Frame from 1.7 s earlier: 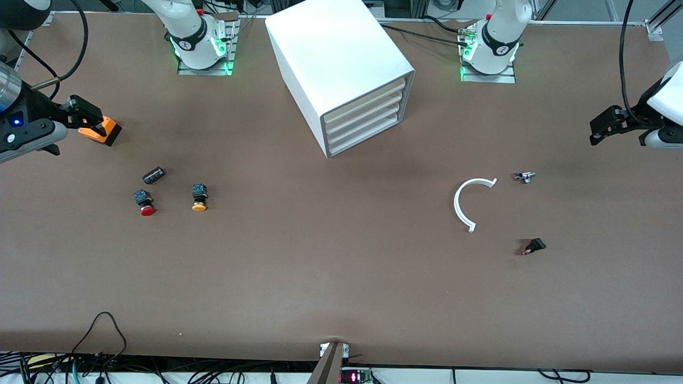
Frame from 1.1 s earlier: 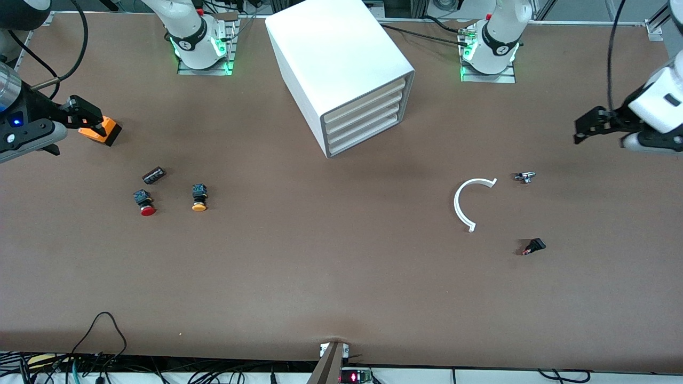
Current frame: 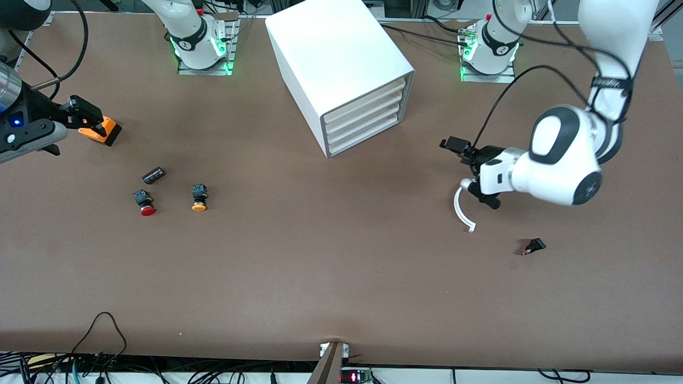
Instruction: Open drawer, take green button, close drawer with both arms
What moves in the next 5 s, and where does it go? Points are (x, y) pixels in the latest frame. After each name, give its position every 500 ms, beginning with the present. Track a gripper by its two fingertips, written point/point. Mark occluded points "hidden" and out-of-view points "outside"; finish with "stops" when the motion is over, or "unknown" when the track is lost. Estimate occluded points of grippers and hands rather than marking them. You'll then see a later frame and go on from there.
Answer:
white drawer: (350, 112) (350, 112) (350, 112) (350, 112) (350, 112) (350, 112) (352, 114) (354, 117) (358, 122) (364, 130) (369, 137)
green button: hidden hidden hidden hidden hidden hidden hidden hidden (352, 131) (358, 138) (363, 145)
robot's left gripper: (441, 144)/(460, 159) (406, 139)/(414, 152) (385, 129)/(388, 140) (376, 127)/(377, 135) (364, 118)/(365, 125) (360, 118)/(361, 122) (360, 119)/(360, 121) (361, 122)/(361, 124) (370, 137)/(370, 138) (374, 146)/(375, 147) (378, 154)/(379, 156)

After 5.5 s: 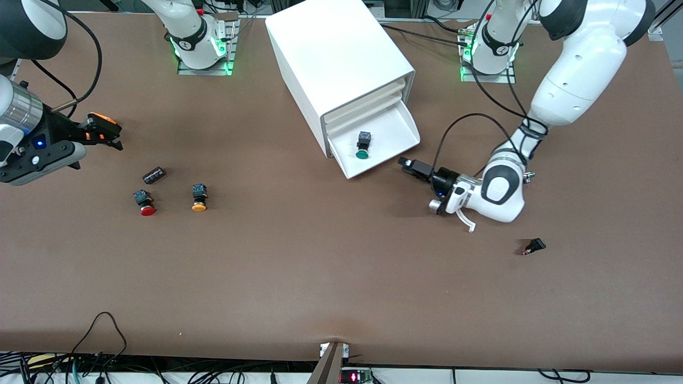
robot's left gripper: (397, 160)/(400, 167) (429, 161)/(441, 172) (487, 167)/(510, 184) (529, 179)/(561, 195) (539, 186)/(574, 195) (539, 184)/(573, 193) (537, 185)/(571, 194) (537, 185)/(571, 194) (537, 185)/(571, 194) (521, 184)/(555, 190) (458, 188)/(490, 184)
robot's right gripper: (80, 165)/(119, 147) (112, 161)/(147, 142) (224, 159)/(259, 150) (318, 156)/(352, 155) (350, 148)/(381, 150) (355, 144)/(383, 146) (354, 144)/(379, 145) (359, 145)/(371, 146) (359, 147)/(372, 148) (319, 161)/(334, 160) (229, 187)/(245, 183)

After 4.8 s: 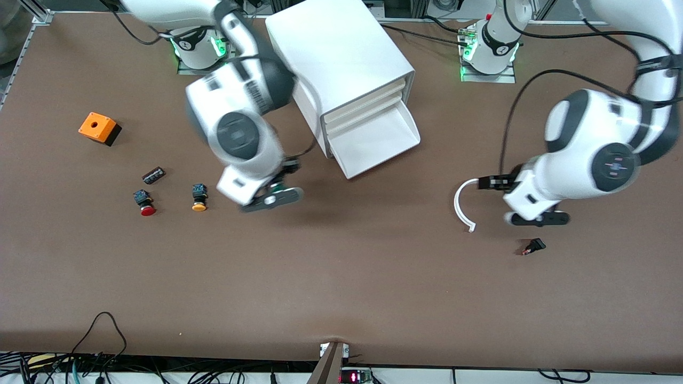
white drawer: (369, 137) (369, 137) (369, 137) (369, 136) (364, 129) (353, 116) stops
green button: hidden (194, 192) (170, 159) (174, 148) stops
robot's left gripper: (481, 185)/(515, 184) (416, 189)/(445, 183) (397, 179)/(423, 171) (391, 172)/(417, 163) (381, 158)/(406, 149) (369, 141)/(394, 132) (363, 134)/(388, 125) (361, 137)/(386, 128) (381, 164)/(409, 154) (410, 177)/(440, 170) (479, 181)/(513, 178)
robot's right gripper: (263, 178)/(278, 175) (182, 189)/(197, 184) (160, 157)/(173, 152) (167, 148)/(179, 144) (171, 153)/(182, 150) (155, 163)/(181, 156) (132, 167)/(162, 157) (91, 152)/(128, 140) (58, 140)/(102, 126) (59, 142)/(102, 128) (62, 146)/(105, 132)

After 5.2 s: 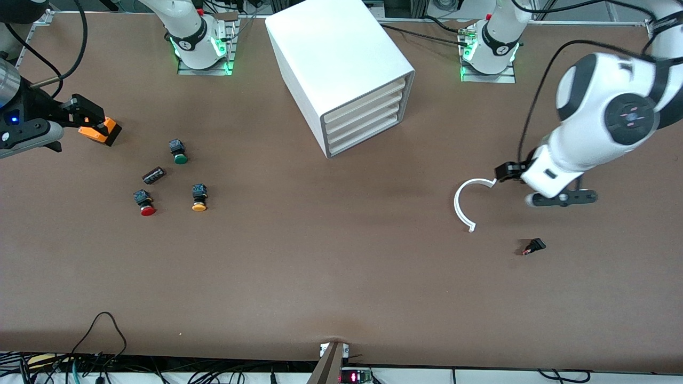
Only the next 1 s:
robot's left gripper: (503, 178)/(539, 176) (556, 170)/(596, 169) (583, 154)/(627, 154)

